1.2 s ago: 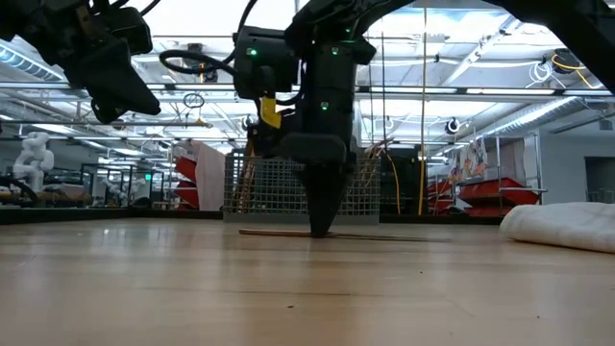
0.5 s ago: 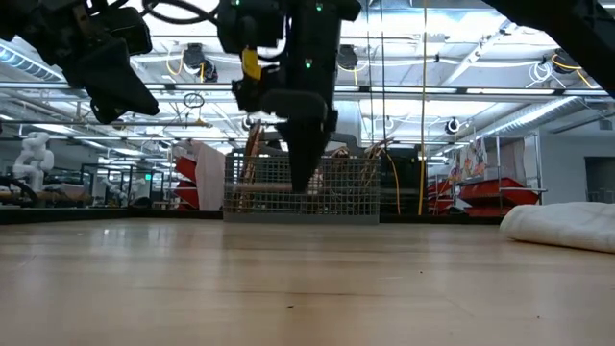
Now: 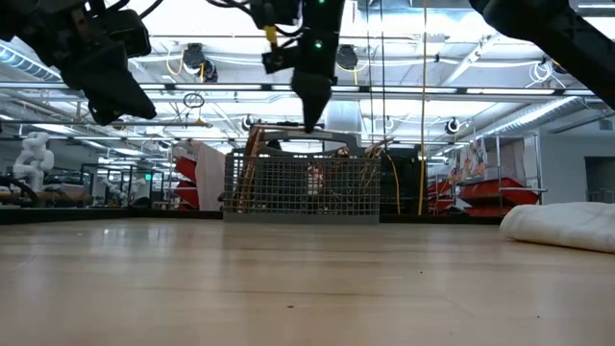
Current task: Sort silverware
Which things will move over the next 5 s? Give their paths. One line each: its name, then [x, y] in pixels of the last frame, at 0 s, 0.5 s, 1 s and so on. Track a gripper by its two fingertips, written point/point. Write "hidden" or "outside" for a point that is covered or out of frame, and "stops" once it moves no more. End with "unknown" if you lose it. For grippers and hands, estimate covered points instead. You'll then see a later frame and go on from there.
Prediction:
copper table knife: [316, 130] [311, 111] [284, 94] [270, 105] [261, 137] [253, 156] [247, 170] stops
robot's left gripper: [153, 114]/[151, 108] [155, 115]/[154, 110] [160, 117]/[160, 112] [159, 127]/[158, 123] [160, 132]/[160, 129] [161, 132]/[162, 129] [165, 129]/[165, 126] outside outside outside outside
robot's right gripper: [307, 132]/[307, 132] [309, 113]/[309, 113] [284, 93]/[284, 93] [268, 107]/[268, 107] [265, 133]/[265, 133] [264, 143]/[261, 141] [261, 139]/[253, 133] [275, 72]/[273, 65] outside outside [483, 6]/[475, 19]

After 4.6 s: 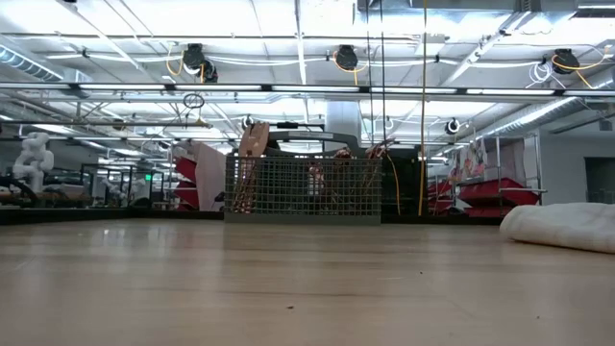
robot's left gripper: outside outside [123, 23]/[120, 16] [128, 55]/[124, 48] [132, 65]/[129, 59] stops
robot's right gripper: outside [486, 15]/[478, 27] [516, 10]/[502, 26] [520, 25]/[504, 40] [521, 47]/[505, 62] stops

